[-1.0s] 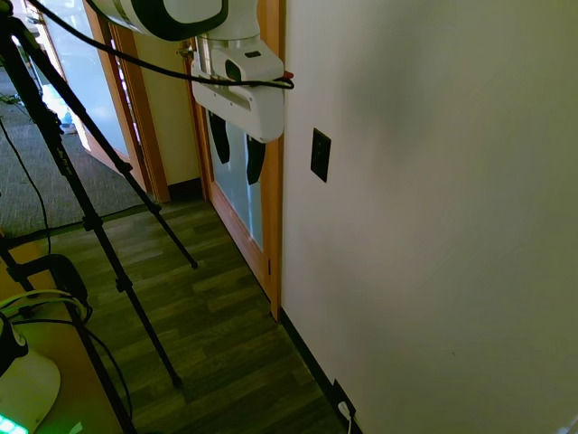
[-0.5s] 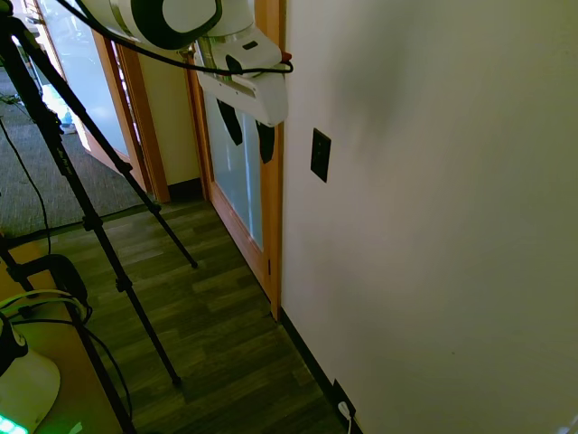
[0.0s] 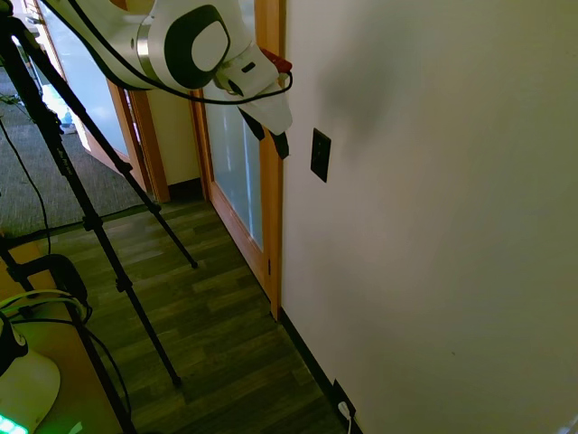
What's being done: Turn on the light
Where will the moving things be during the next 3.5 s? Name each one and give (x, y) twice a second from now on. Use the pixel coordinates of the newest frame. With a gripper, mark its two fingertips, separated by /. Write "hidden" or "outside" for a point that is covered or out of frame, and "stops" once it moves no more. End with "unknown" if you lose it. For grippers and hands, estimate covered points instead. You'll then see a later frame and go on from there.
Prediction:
robot gripper: (261, 139)/(284, 158) (272, 139)/(293, 159) (291, 147)/(311, 166) (298, 153)/(318, 172) (303, 157)/(320, 173) (311, 163)/(321, 172) (316, 165)/(320, 168) (316, 157)/(320, 160)

